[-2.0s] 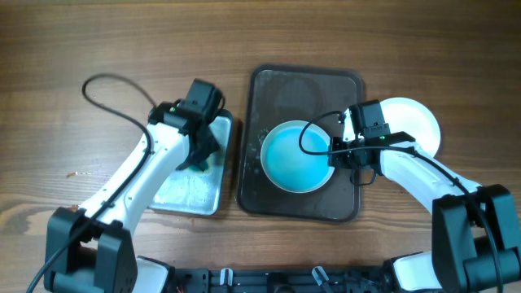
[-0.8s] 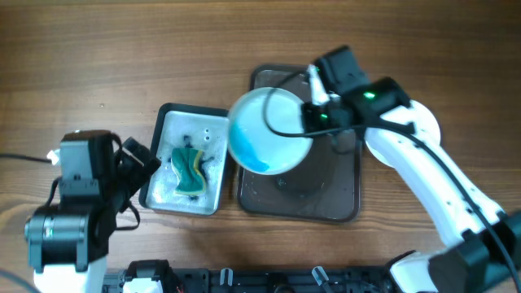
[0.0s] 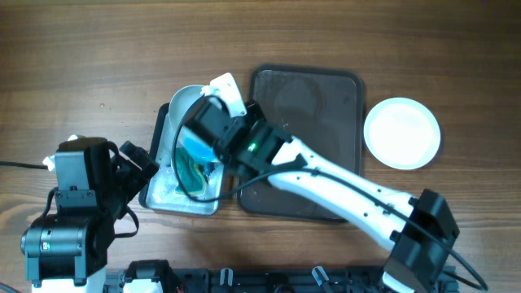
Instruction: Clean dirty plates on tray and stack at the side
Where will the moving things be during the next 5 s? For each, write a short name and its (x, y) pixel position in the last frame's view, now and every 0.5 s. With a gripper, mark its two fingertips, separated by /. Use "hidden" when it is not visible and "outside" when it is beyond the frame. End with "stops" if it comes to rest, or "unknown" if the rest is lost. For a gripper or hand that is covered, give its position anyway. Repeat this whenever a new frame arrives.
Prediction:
white plate with blue liquid: (199, 125) (204, 112) (205, 110) (205, 108) (207, 106) (214, 104) (208, 113) (191, 114) (198, 112) (210, 105) (242, 80)
robot's right gripper: (239, 109)/(240, 109) (231, 102)/(231, 102) (227, 99)/(227, 99) (227, 98)/(227, 98) (225, 97)/(225, 97) (227, 98)/(227, 97) (227, 97)/(228, 97) (211, 103)/(211, 103) (213, 102)/(213, 101) (232, 93)/(232, 93) (293, 62)/(293, 62)

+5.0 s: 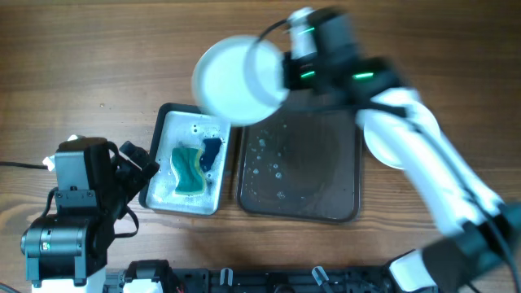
white plate with blue liquid: (242, 80) (384, 86) (400, 125) (402, 132) stops
robot's left gripper: (110, 189)/(143, 153) (110, 189)/(143, 153) (110, 189)/(143, 153) (110, 189)/(143, 153) (110, 189)/(143, 153) (110, 189)/(143, 153) (110, 188)/(143, 153) (110, 188)/(143, 153) (110, 188)/(143, 153) (110, 189)/(143, 153) (110, 148)/(145, 131)
robot's right gripper: (293, 62)/(293, 62) (425, 105)/(425, 105) (435, 153)/(438, 156) (409, 115)/(424, 125) (357, 203)/(395, 177) (354, 204)/(394, 166) (338, 193)/(376, 158) (331, 179)/(367, 149) stops

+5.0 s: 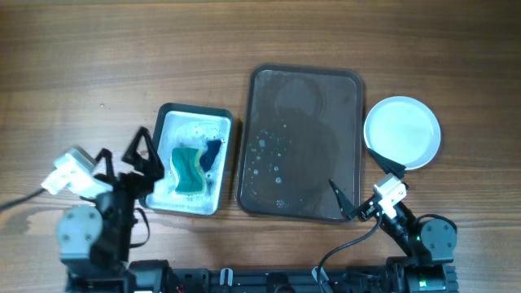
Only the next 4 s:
robot's left gripper: (110, 148)/(145, 131) (133, 155)/(166, 147) (145, 159)/(176, 151) stops

